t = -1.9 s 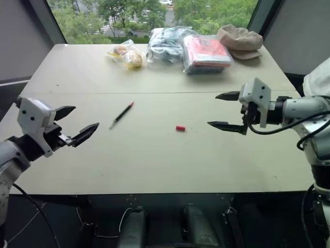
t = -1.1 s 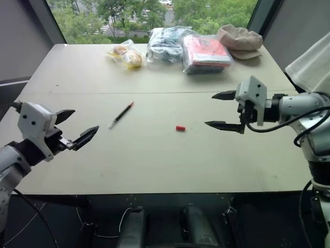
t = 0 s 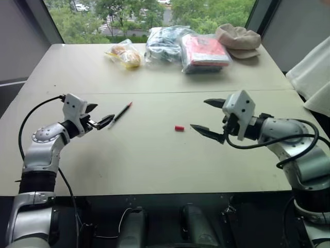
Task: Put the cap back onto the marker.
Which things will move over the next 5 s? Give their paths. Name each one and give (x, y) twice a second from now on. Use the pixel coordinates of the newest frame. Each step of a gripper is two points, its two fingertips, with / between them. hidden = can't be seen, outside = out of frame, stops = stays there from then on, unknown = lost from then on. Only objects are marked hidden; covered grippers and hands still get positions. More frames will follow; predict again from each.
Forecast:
black marker with red tip: (122, 115) (122, 115) (122, 115) (122, 115) (122, 115) (122, 116) (124, 116) (123, 118) (121, 118) (120, 118) (128, 124)
left gripper: (98, 104)/(115, 115) (101, 107)/(117, 116) (108, 106)/(123, 116) (113, 106)/(127, 117) (123, 112)/(126, 115) (123, 114)/(125, 116) (124, 114)/(127, 118) (123, 116)/(125, 120) (121, 116)/(124, 120) (121, 116)/(123, 120) (127, 122)/(129, 126)
right gripper: (204, 101)/(190, 125) (202, 99)/(186, 122) (200, 101)/(184, 123) (199, 102)/(184, 124) (199, 101)/(184, 124) (198, 101)/(183, 124) (201, 108)/(188, 126) (196, 115)/(185, 132) (186, 119)/(177, 136) (179, 124)/(175, 134) (180, 126)/(179, 131)

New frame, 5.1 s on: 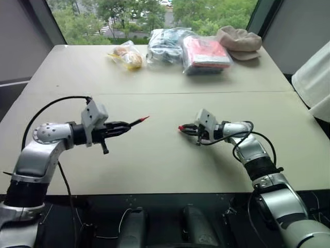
black marker with red tip: (129, 126) (141, 133) (144, 131) (146, 130) (148, 130) (150, 131) (151, 130) (151, 129) (152, 127) (151, 123) (150, 120)
red marker cap: (183, 128) (181, 125) (177, 127) (173, 128) (171, 129) (167, 130) (168, 130) (168, 129) (168, 127) (168, 123) (167, 119)
left gripper: (129, 123)/(131, 128) (142, 131)/(143, 135) (145, 129)/(146, 133) (146, 128)/(147, 132) (148, 128)/(150, 132) (150, 129)/(151, 133) (151, 128)/(151, 132) (151, 126)/(151, 131) (152, 125)/(152, 129) (152, 121)/(152, 126) (151, 118)/(151, 122)
right gripper: (181, 126)/(180, 130) (178, 122)/(178, 127) (174, 124)/(174, 129) (171, 126)/(170, 131) (168, 126)/(168, 131) (167, 128)/(167, 133) (167, 128)/(167, 132) (167, 126)/(167, 131) (168, 125)/(168, 129) (168, 121)/(167, 126) (167, 117)/(167, 122)

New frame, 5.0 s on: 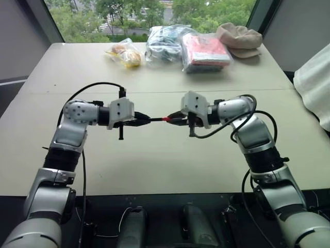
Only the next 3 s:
black marker with red tip: (150, 120) (151, 123) (157, 126) (133, 128) (101, 131) (87, 142) (86, 143)
red marker cap: (167, 119) (168, 122) hidden (148, 122) (107, 118) (91, 132) (91, 132)
left gripper: (151, 118)/(151, 122) (152, 121)/(152, 125) (159, 123)/(159, 127) (133, 127)/(134, 130) (99, 133)/(103, 134) (86, 142)/(90, 142) (71, 137)/(96, 137)
right gripper: (167, 117)/(167, 122) (166, 120)/(166, 125) (154, 121)/(155, 141) (170, 113)/(170, 137) (166, 113)/(163, 138) (167, 109)/(163, 133) (173, 104)/(171, 129)

